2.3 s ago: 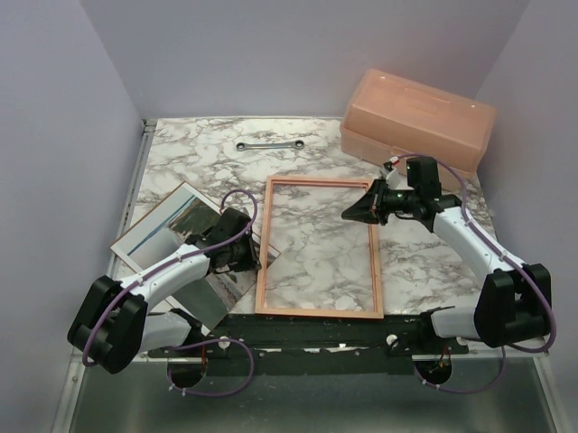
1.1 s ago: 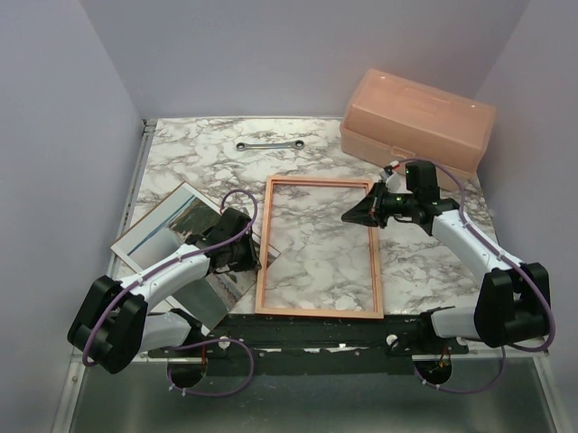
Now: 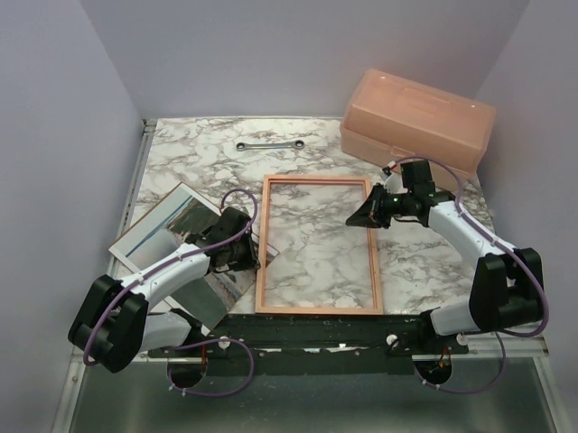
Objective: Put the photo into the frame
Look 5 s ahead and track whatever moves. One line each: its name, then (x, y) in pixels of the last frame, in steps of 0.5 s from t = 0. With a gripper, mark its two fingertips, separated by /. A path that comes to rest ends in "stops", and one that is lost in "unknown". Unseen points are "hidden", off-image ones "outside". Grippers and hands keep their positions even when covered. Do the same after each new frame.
wooden picture frame: (319, 242) (319, 242) (319, 242) (319, 242) (319, 242) (319, 242) (319, 242) (319, 242) (319, 241) (323, 240) (334, 238)
clear pane: (318, 239) (318, 240) (319, 241) (319, 241) (319, 242) (319, 242) (319, 242) (319, 242) (319, 241) (323, 240) (334, 238)
robot's left gripper: (255, 265)/(258, 265) (255, 265)/(258, 264) (256, 264)/(258, 264) (256, 264)/(258, 264) (256, 264)/(258, 264) (256, 264)/(258, 264) (256, 264)/(258, 264) (256, 264)/(258, 264) (253, 265)/(259, 264) (252, 265)/(272, 261) (275, 261)/(291, 259)
robot's right gripper: (347, 223)/(348, 223) (349, 227)/(349, 227) (349, 227)/(349, 228) (344, 228)/(354, 233) (340, 229)/(359, 237) (340, 240)/(365, 247) (343, 240)/(370, 246) (345, 242)/(372, 248) (350, 243)/(378, 247) (351, 241)/(379, 247) (354, 232)/(382, 239)

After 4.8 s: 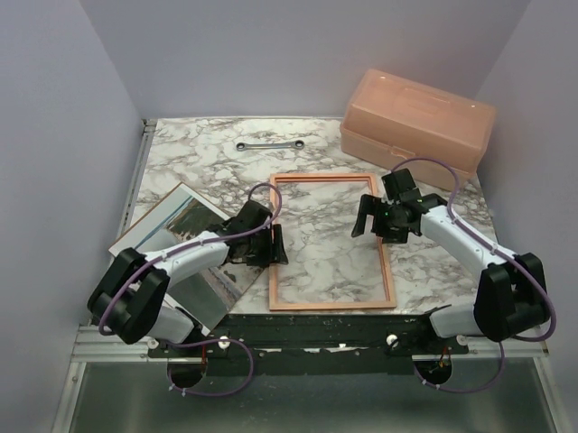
wooden picture frame: (329, 239) (338, 237) (343, 235) stops
clear pane: (329, 239) (338, 237) (343, 235) stops
robot's left gripper: (270, 262)/(287, 261) (291, 255)/(311, 255) (262, 255)/(281, 251) (253, 257)/(271, 252) (252, 258)/(271, 254) (250, 259)/(269, 255) (238, 257)/(255, 252) (223, 268)/(236, 263) stops
robot's right gripper: (354, 234)/(382, 240) (352, 232)/(380, 238) (346, 219)/(374, 224) (353, 189)/(382, 193) (359, 188)/(386, 195) (354, 187)/(380, 194) (329, 180)/(355, 186) (266, 230)/(289, 229) (262, 244)/(284, 243) (262, 246)/(278, 246) (263, 248)/(275, 248)

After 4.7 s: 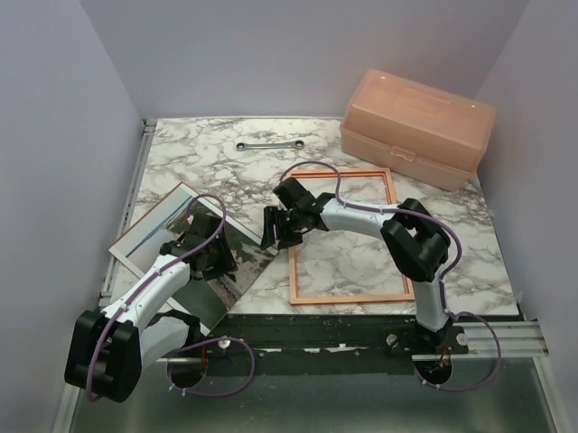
robot's right gripper: (262, 247)/(278, 247) (264, 247)/(274, 247) (272, 247)/(272, 247) (275, 248)/(275, 248) (270, 256)/(276, 257) (264, 252)/(280, 253) (263, 249)/(276, 250) (262, 250)/(277, 250) (255, 250)/(269, 252) (248, 254)/(258, 259) (251, 247)/(259, 257)

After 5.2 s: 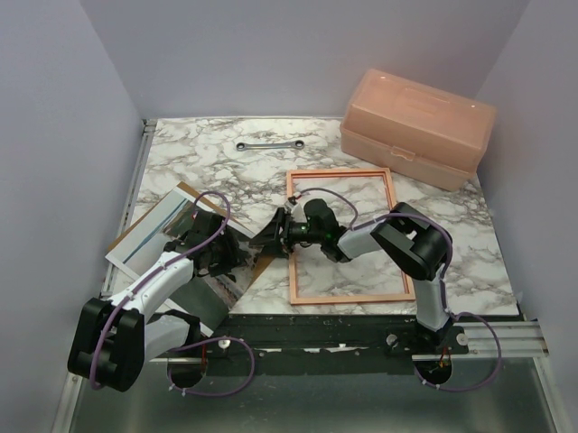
landscape photo: (189, 257) (195, 252) (236, 242) (275, 264) (275, 264) (272, 264) (279, 246) (366, 132) (366, 170) (351, 198) (336, 226)
robot's left gripper: (231, 268)/(245, 263) (229, 263)/(246, 256) (231, 254)/(250, 248) (236, 254)/(254, 248) (241, 256)/(259, 250) (247, 252)/(265, 248) (248, 252)/(265, 248) (248, 254)/(266, 250) (250, 256)/(267, 252) (251, 253)/(270, 247) (259, 258)/(276, 250)
robot's right gripper: (250, 243)/(257, 252) (262, 243)/(262, 243) (305, 236)/(305, 236) (334, 264)/(358, 271) (326, 253)/(349, 259) (311, 253)/(317, 255) (318, 232)/(318, 232) (388, 149)/(388, 149) (376, 179)/(376, 179) (321, 231)/(322, 231) (282, 252)/(307, 250)

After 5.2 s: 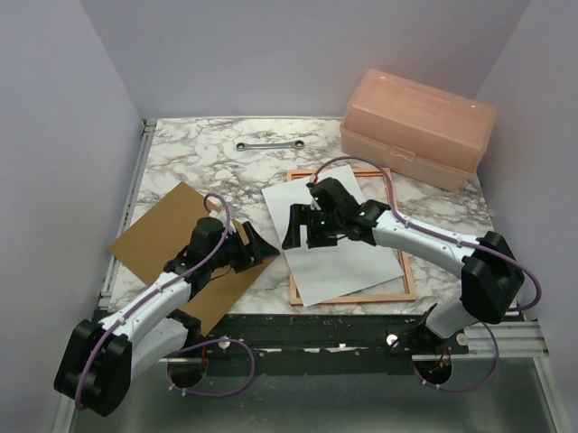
landscape photo: (331, 235) (331, 235) (331, 235) (332, 234) (339, 232) (346, 231) (350, 232) stops
robot's left gripper: (263, 259)/(278, 250) (277, 262)/(289, 255) (288, 255)/(293, 251) (290, 248)/(291, 248) (296, 234)/(297, 234) (304, 235)/(304, 235) (309, 233)/(309, 233) (304, 237)/(312, 235) (277, 222)/(301, 218) (244, 237)/(269, 230) (215, 253)/(240, 239)
robot's right gripper: (286, 244)/(310, 244) (327, 228)/(349, 236) (335, 226)/(356, 234) (336, 225)/(357, 233) (338, 219)/(359, 226) (340, 217)/(361, 224) (340, 216)/(361, 223) (340, 216)/(362, 223) (340, 217)/(363, 224) (338, 218)/(361, 225) (311, 232)/(333, 239)

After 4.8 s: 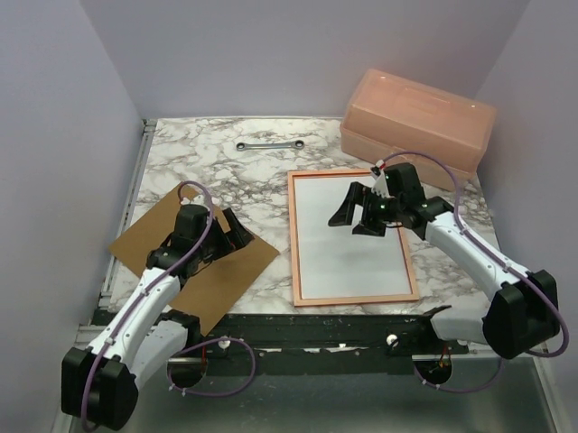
brown backing board: (194, 254) (194, 254) (194, 254) (195, 254) (196, 254) (201, 253) (206, 250) (211, 246) stops
robot's left gripper: (226, 247)/(252, 236) (195, 264)/(221, 244) (165, 286)/(184, 256) (155, 305)/(172, 281) (154, 300)/(178, 279) (157, 297)/(184, 278) (179, 281)/(204, 261) (197, 267)/(222, 249) (191, 276)/(215, 254) (184, 287)/(208, 265) (195, 274)/(220, 254)
robot's right gripper: (330, 222)/(352, 231) (279, 232)/(303, 236) (253, 228)/(278, 228) (255, 233)/(280, 232) (245, 241)/(270, 239) (248, 245)/(272, 243) (244, 242)/(266, 242) (261, 248)/(285, 246) (256, 226)/(282, 224) (255, 233)/(279, 231) (257, 237)/(279, 239)

